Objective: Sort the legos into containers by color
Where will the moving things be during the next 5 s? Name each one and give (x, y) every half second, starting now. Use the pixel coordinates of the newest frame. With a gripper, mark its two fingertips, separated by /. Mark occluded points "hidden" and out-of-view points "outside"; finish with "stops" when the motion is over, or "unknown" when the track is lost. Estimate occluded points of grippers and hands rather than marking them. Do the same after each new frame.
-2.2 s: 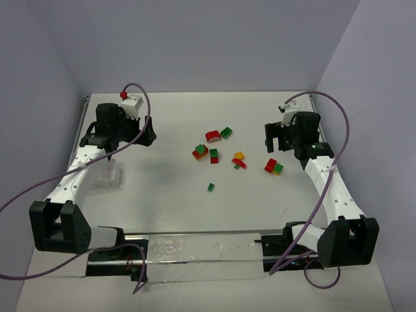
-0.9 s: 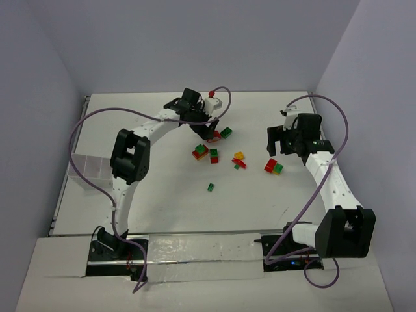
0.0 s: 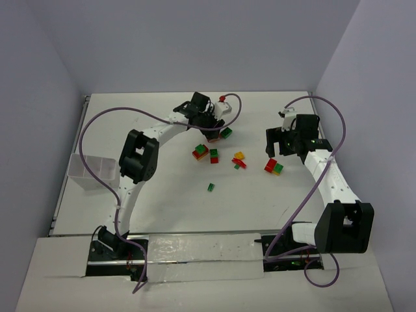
red rounded lego brick: (213, 136) (212, 137) (159, 127) (102, 140) (76, 161) (74, 164) (76, 167) (80, 172) (81, 173) hidden hidden
robot's left gripper: (214, 131)/(219, 138) (215, 133)/(218, 137) (184, 118)/(190, 122) (100, 138)/(108, 138) (73, 153)/(82, 152) (71, 158)/(79, 157) (73, 160)/(81, 159) (69, 160)/(84, 159) (79, 144)/(94, 145) (119, 127)/(139, 134) (171, 120)/(187, 129)
robot's right gripper: (267, 150)/(287, 146) (267, 150)/(287, 146) (265, 150)/(285, 146) (261, 150)/(280, 146) (260, 150)/(279, 146) (258, 150)/(277, 146) (256, 152)/(274, 147) (256, 152)/(274, 147) (257, 152)/(275, 147) (264, 150)/(284, 143) (264, 152)/(282, 141)

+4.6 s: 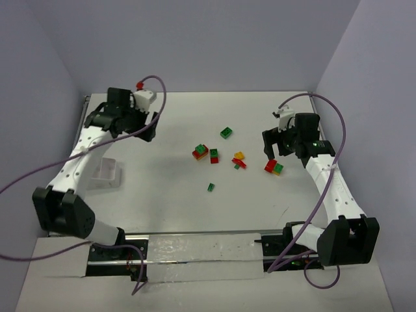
long red lego brick: (200, 152) (200, 152) (200, 152) (200, 152) (199, 152) (198, 152) (198, 153) (197, 152) (198, 147) (203, 135) (209, 132)
long yellow lego piece: (202, 155) (202, 155) (202, 155) (202, 155) (201, 155) (201, 156) (200, 156) (199, 155) (200, 150) (207, 137) (213, 134)
robot's left gripper: (136, 126)/(155, 134) (180, 120)/(195, 129) (189, 138)/(200, 147) (199, 146)/(208, 155) (195, 145)/(203, 152) (193, 146)/(203, 155) (194, 146)/(206, 157) (191, 148)/(203, 158) (192, 149)/(202, 157) (198, 124)/(207, 135) (204, 126)/(212, 138)
robot's right gripper: (265, 151)/(285, 142) (262, 150)/(280, 139) (257, 152)/(273, 143) (256, 151)/(273, 141) (255, 146)/(272, 137) (255, 145)/(272, 136) (254, 142)/(272, 134) (250, 141)/(267, 134) (242, 139)/(259, 137) (225, 128)/(238, 130) (211, 131)/(222, 131)

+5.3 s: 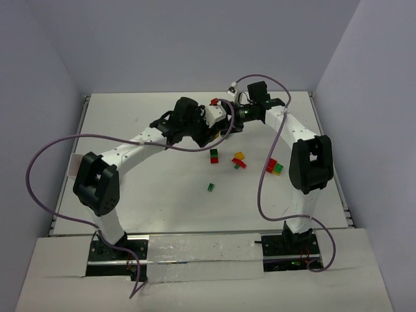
green square lego brick: hidden hidden (206, 126) (197, 127) (189, 128) (189, 128) (183, 127) (163, 126) (129, 144) (112, 165) (109, 171)
long red lego brick: (211, 133) (211, 133) (209, 131) (199, 132) (192, 133) (191, 133) (191, 135) (192, 140) (197, 140) stops
long yellow lego piece: (215, 136) hidden (212, 135) (203, 136) (196, 138) (195, 138) (195, 140) (197, 145) (202, 145) (202, 142) (200, 142)
robot's left gripper: (206, 127)/(214, 139) (207, 125)/(215, 138) (191, 118)/(204, 131) (182, 119)/(188, 125) (185, 124)/(188, 130) (187, 125)/(188, 130) (187, 127)/(188, 130) (165, 122)/(167, 124) (124, 146)/(131, 147) (108, 163)/(115, 163) (103, 166)/(115, 166)
robot's right gripper: (210, 131)/(220, 133) (211, 130)/(214, 131) (210, 130)/(213, 130) (202, 125)/(204, 122) (194, 135)/(195, 130) (194, 134)/(194, 129) (193, 135)/(193, 130) (195, 142)/(195, 137) (201, 141)/(202, 137) stops

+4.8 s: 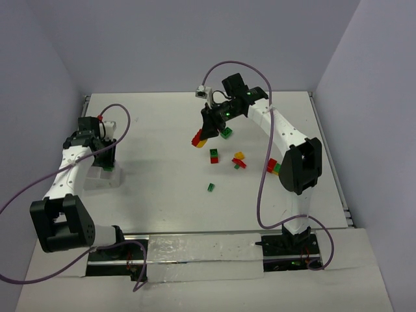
green square lego brick: (109, 167) (110, 177) stops
long red lego brick: (197, 137) (195, 136) (187, 131) (181, 135) (180, 133) (180, 133) (181, 130) (182, 129) (184, 129) (185, 129) (182, 132)
long yellow lego piece: (202, 142) (199, 141) (192, 136) (185, 140) (185, 139) (185, 138) (185, 135) (186, 135) (188, 135) (188, 135) (186, 138)
robot's left gripper: (105, 165)/(113, 166) (109, 160)/(124, 161) (160, 121)/(166, 125) (178, 123)/(181, 129) (179, 128)/(182, 134) (180, 131)/(182, 134) (181, 128)/(183, 131) (180, 126)/(181, 128) (136, 117)/(136, 117) (166, 124)/(172, 131) (180, 126)/(184, 134)
robot's right gripper: (200, 138)/(202, 134) (198, 138)/(200, 133) (190, 133)/(191, 128) (184, 136)/(184, 131) (183, 135)/(183, 130) (183, 134)/(183, 130) (183, 135)/(184, 128) (185, 133)/(185, 129) (191, 139)/(192, 134) (187, 135)/(187, 130) (184, 137)/(184, 133)

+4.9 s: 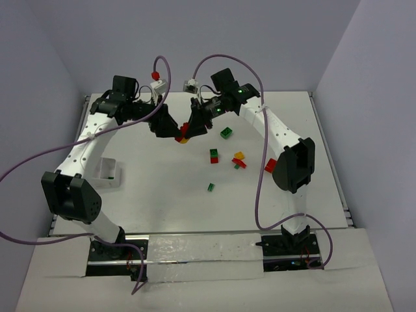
long red lego brick: (182, 132) (182, 132) (182, 132) (171, 124) (147, 122) (105, 145) (80, 158) (74, 162) (75, 163) (79, 166) (81, 167)
long yellow lego piece: (186, 138) (186, 138) (186, 138) (188, 139) (191, 140) (193, 136) (195, 138) (197, 139) (198, 138) (198, 138) (191, 128)
robot's left gripper: (178, 126)/(183, 134) (182, 128)/(184, 134) (183, 133)/(184, 137) (178, 127)/(179, 129) (150, 118)/(153, 120) (96, 147)/(104, 146) (72, 157)/(81, 156) (70, 162)/(78, 161) (72, 163)/(81, 162) (70, 162)/(83, 160) (77, 141)/(93, 139)
robot's right gripper: (184, 137)/(184, 133) (184, 138)/(184, 133) (184, 138)/(184, 133) (185, 136)/(184, 130) (192, 140)/(192, 136) (193, 135)/(194, 131) (195, 139)/(196, 135) (198, 139)/(199, 135) (198, 138)/(200, 134) (198, 137)/(200, 133) (194, 132)/(196, 129)

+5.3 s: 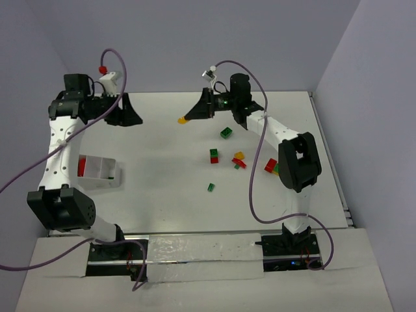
long yellow lego piece: (185, 120) (182, 111) (182, 114) (182, 114) (180, 114) (155, 128) (109, 152) (95, 167) (98, 173) stops
robot's left gripper: (131, 119)/(141, 120) (162, 108)/(173, 116) (170, 105)/(181, 118) (177, 109)/(184, 120) (178, 112)/(182, 118) (155, 127)/(159, 131) (98, 162)/(104, 163) (89, 172)/(94, 172) (81, 168)/(96, 168) (91, 137)/(107, 140) (117, 136)/(131, 140)
robot's right gripper: (185, 118)/(186, 117) (182, 109)/(182, 110) (181, 112)/(181, 113) (181, 112)/(180, 113) (180, 111)/(180, 113) (187, 106)/(189, 111) (196, 116)/(202, 115) (197, 118)/(204, 116) (198, 119)/(206, 116) (215, 122)/(226, 116) (256, 155)/(268, 148)

